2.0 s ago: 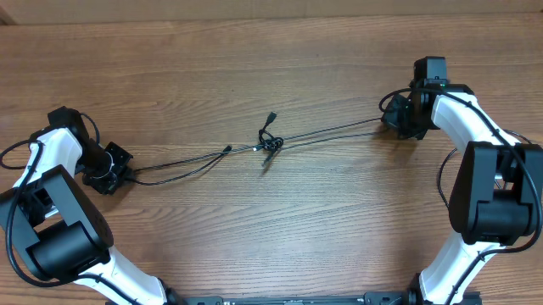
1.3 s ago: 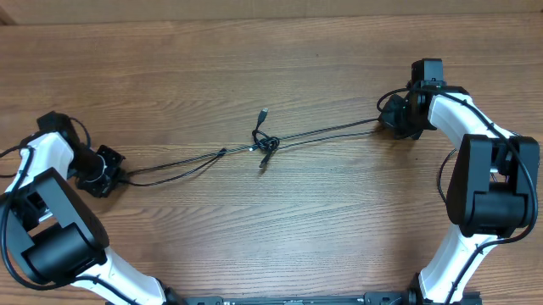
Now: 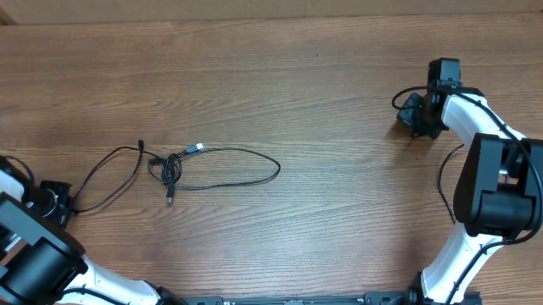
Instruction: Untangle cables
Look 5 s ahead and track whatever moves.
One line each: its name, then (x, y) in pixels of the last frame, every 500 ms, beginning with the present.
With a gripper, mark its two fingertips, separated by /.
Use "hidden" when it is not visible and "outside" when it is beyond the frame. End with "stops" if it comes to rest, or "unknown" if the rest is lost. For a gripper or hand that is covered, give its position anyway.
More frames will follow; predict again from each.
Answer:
shorter black cable: (120, 173) (130, 164) (126, 165) (126, 165) (126, 165) (143, 164) (185, 159) (204, 158) stops
longer black USB cable: (210, 168) (210, 168) (210, 168) (210, 168) (210, 168) (221, 166) (272, 152) (288, 153) stops
robot's left gripper: (79, 215)/(79, 214) (102, 205)/(120, 177) (97, 173)/(116, 148) (149, 148)/(176, 134) (164, 164)/(189, 155) (190, 165)/(191, 165) (227, 155)/(228, 155) (231, 157)/(241, 154) (221, 151)/(233, 148) (229, 156)/(239, 155) (225, 161)/(229, 160)
robot's right gripper: (409, 123)/(409, 123) (368, 120)/(380, 128) (327, 135)/(343, 141) (291, 157)/(308, 160) (267, 168)/(290, 176) (283, 174)/(283, 174) (340, 152)/(340, 152) (356, 145)/(356, 145) (350, 136)/(365, 138) (313, 137)/(334, 139) (275, 145)/(296, 144)

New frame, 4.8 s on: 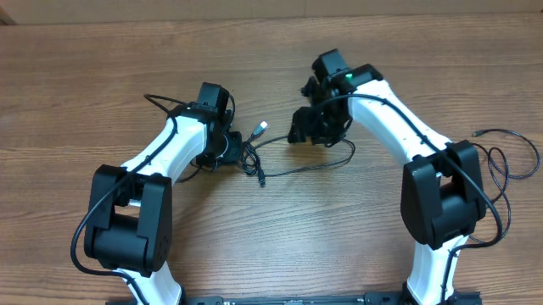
shorter black cable: (205, 158) (200, 161) (195, 165) (192, 167) (190, 168) (190, 168) (190, 168) (190, 169) (190, 169) (194, 168) (197, 167)
longer black USB cable: (288, 155) (283, 158) (278, 162) (276, 163) (275, 165) (275, 165) (275, 165) (275, 165) (275, 165) (277, 166) (280, 166)
robot's left gripper: (228, 161)/(235, 160) (222, 166)/(226, 166) (219, 170)/(222, 169) (214, 175)/(219, 175) (218, 160)/(225, 160) (222, 163)/(227, 163) (222, 172)/(227, 171) (222, 172)/(225, 172) (222, 170)/(225, 170) (228, 173)/(230, 173) (227, 170)/(232, 170)
robot's right gripper: (291, 141)/(311, 142) (257, 149)/(280, 146) (260, 149)/(283, 147) (272, 148)/(272, 148) stops

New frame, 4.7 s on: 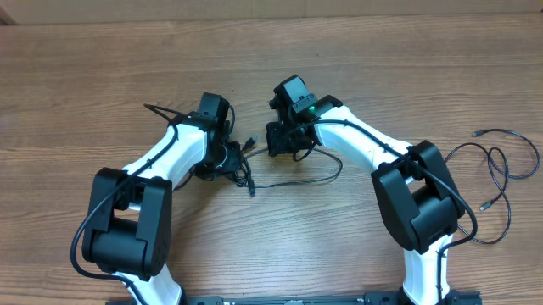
shorter black cable: (196, 168) (199, 167) (205, 166) (215, 163) (214, 163) (214, 163) (210, 163) (217, 157) (229, 145) (236, 137) (237, 140)
longer black USB cable: (279, 166) (281, 165) (287, 163) (294, 160) (294, 161) (294, 163) (290, 160) (297, 158) (319, 154) (330, 151) (321, 149)
robot's left gripper: (229, 172)/(231, 171) (227, 170)/(233, 170) (232, 172)/(232, 172) (250, 159)/(250, 159) (252, 158)/(252, 158) (251, 162)/(251, 162) (245, 157)/(245, 156) (258, 152)/(258, 152) (257, 158)/(257, 158) (237, 160)/(240, 159) (251, 152)/(260, 148)
robot's right gripper: (272, 148)/(272, 148) (270, 148)/(274, 148) (258, 155)/(268, 154) (255, 156)/(269, 154) (257, 155)/(275, 153) (257, 156)/(286, 155) (260, 158)/(286, 158) (264, 159)/(281, 158) (282, 150)/(282, 150) (298, 140)/(298, 140) (285, 144)/(285, 144)

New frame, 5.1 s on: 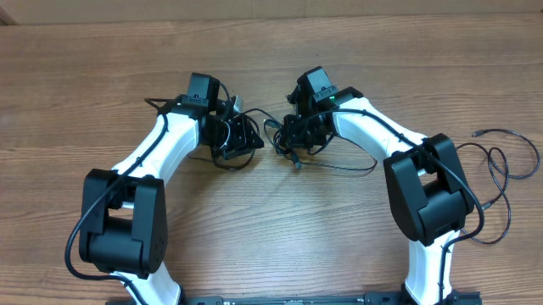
shorter black cable: (237, 141) (240, 141) (241, 141) (241, 141) (239, 144) (230, 153) (223, 163) (222, 173) (227, 176) (231, 179) (239, 175)
longer black USB cable: (319, 148) (319, 148) (319, 148) (319, 148) (317, 149) (309, 151) (300, 151) (294, 151) (293, 151) (291, 152) (297, 150)
robot's left gripper: (252, 150)/(263, 145) (265, 145)/(274, 139) (272, 147)/(275, 145) (269, 139)/(274, 136) (271, 142)/(275, 141) (258, 152)/(259, 152) (242, 163)/(242, 163) (232, 169)/(232, 169) (226, 162)/(226, 162) (214, 161)/(215, 161) (184, 169)/(202, 159)
robot's right gripper: (284, 144)/(284, 144) (284, 145)/(284, 145) (283, 145)/(283, 145) (283, 145)/(283, 145) (284, 145)/(284, 145) (276, 151)/(277, 151) (270, 155)/(270, 155) (269, 156)/(269, 156) (271, 154)/(271, 154) (268, 153)/(268, 153) (295, 143)/(295, 143)

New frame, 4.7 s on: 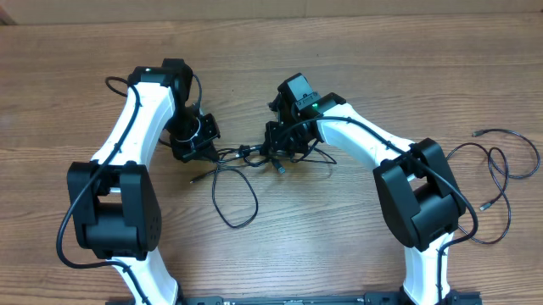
shorter black cable: (233, 180) (242, 172) (251, 163) (251, 163) (251, 162) (251, 160) stops
longer black USB cable: (291, 152) (301, 148) (311, 145) stops
robot's left gripper: (214, 160)/(215, 160) (195, 159)/(213, 148) (245, 148)/(257, 139) (259, 156)/(267, 147) (262, 153)/(269, 145) (270, 150)/(275, 143) (274, 146)/(278, 139) (266, 148)/(273, 141) (266, 146)/(273, 139) (271, 144)/(277, 137) (272, 146)/(279, 138)
robot's right gripper: (268, 153)/(268, 153) (295, 143)/(295, 143) stops

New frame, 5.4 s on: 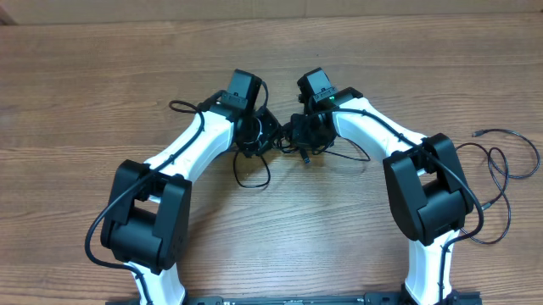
shorter black cable: (250, 156) (250, 156) (250, 157) (250, 157) (250, 158) (250, 159) (250, 159) (249, 167) (252, 167) (257, 164) (261, 162)
longer black USB cable: (315, 144) (315, 144) (314, 141) (314, 140) (313, 140) (312, 139) (312, 139) (307, 141) (305, 139) (304, 137) (304, 134)
robot's left gripper: (271, 144)/(280, 135) (274, 142)/(276, 139) (266, 147)/(272, 141) (266, 148)/(272, 142) (267, 152)/(269, 151) (265, 153)/(266, 152) (266, 153)/(267, 153) (248, 152)/(248, 152) (223, 145)/(224, 145) (204, 104)/(204, 104) (219, 141)/(247, 128)
robot's right gripper: (296, 143)/(297, 143) (297, 143)/(297, 143) (296, 143)/(296, 143) (296, 143)/(296, 143) (295, 143)/(295, 143) (295, 144)/(295, 144) (295, 144)/(295, 144) (289, 145)/(289, 145) (283, 147)/(283, 147) (294, 143)/(294, 143) (295, 143)/(295, 143)

